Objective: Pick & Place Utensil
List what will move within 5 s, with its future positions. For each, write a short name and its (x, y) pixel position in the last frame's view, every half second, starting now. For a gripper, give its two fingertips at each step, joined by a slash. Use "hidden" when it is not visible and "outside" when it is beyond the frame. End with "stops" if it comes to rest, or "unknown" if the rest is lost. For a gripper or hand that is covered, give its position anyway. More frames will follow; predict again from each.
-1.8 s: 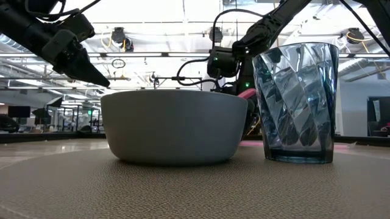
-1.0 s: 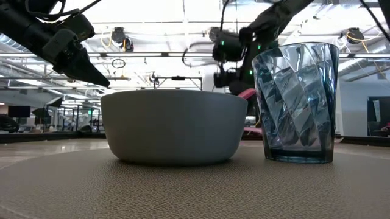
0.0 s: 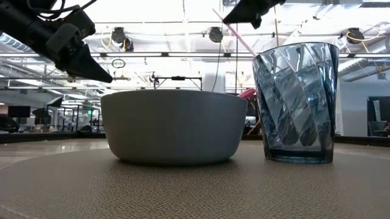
pink straw: (245, 45) (253, 27) (267, 16) (279, 4) (295, 9) (293, 17) (287, 29) (281, 40) (278, 42) (279, 45) (282, 63)
robot's left gripper: (112, 80)/(112, 79) (115, 74)/(115, 74) (116, 73)/(116, 72) (118, 68)/(118, 67) (120, 64)/(120, 63) (121, 64)/(121, 63) (121, 64)/(120, 63) (120, 65)/(120, 64) stops
robot's right gripper: (221, 29)/(221, 29) outside outside outside outside outside outside (261, 10)/(261, 10) (263, 4)/(259, 12) outside/(262, 0) (260, 30)/(257, 42)

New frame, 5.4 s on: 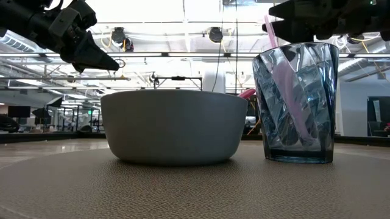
pink straw: (286, 78) (285, 80) (284, 70) (282, 78) stops
robot's left gripper: (119, 67)/(119, 66) (119, 67)/(119, 66) (119, 67)/(119, 66) (119, 68)/(118, 67) (121, 63)/(121, 61) (127, 18)/(126, 17) (126, 28)/(125, 27) (104, 25)/(103, 24) (96, 24)/(95, 23) (93, 41)/(92, 40) (91, 47)/(90, 46)
robot's right gripper: (263, 24)/(258, 37) (268, 50)/(261, 56) (271, 63)/(267, 67) (285, 37)/(277, 46) (301, 12)/(288, 21) (289, 12)/(277, 21) (280, 34)/(271, 41) (295, 46)/(286, 54) (297, 56)/(290, 63) (299, 61)/(290, 68) (307, 51)/(296, 59)

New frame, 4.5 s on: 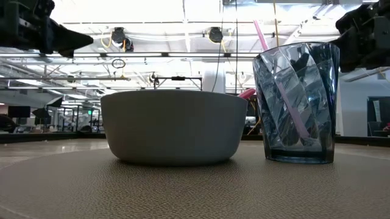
robot's left gripper: (93, 41)/(92, 40) (91, 47)/(90, 46) (92, 48)/(90, 48) (93, 51)/(92, 51) (96, 52)/(95, 51) stops
robot's right gripper: (299, 61)/(290, 68) (307, 51)/(296, 59) (306, 55)/(296, 62) (307, 56)/(296, 64) (307, 57)/(296, 65) (306, 53)/(296, 61) stops

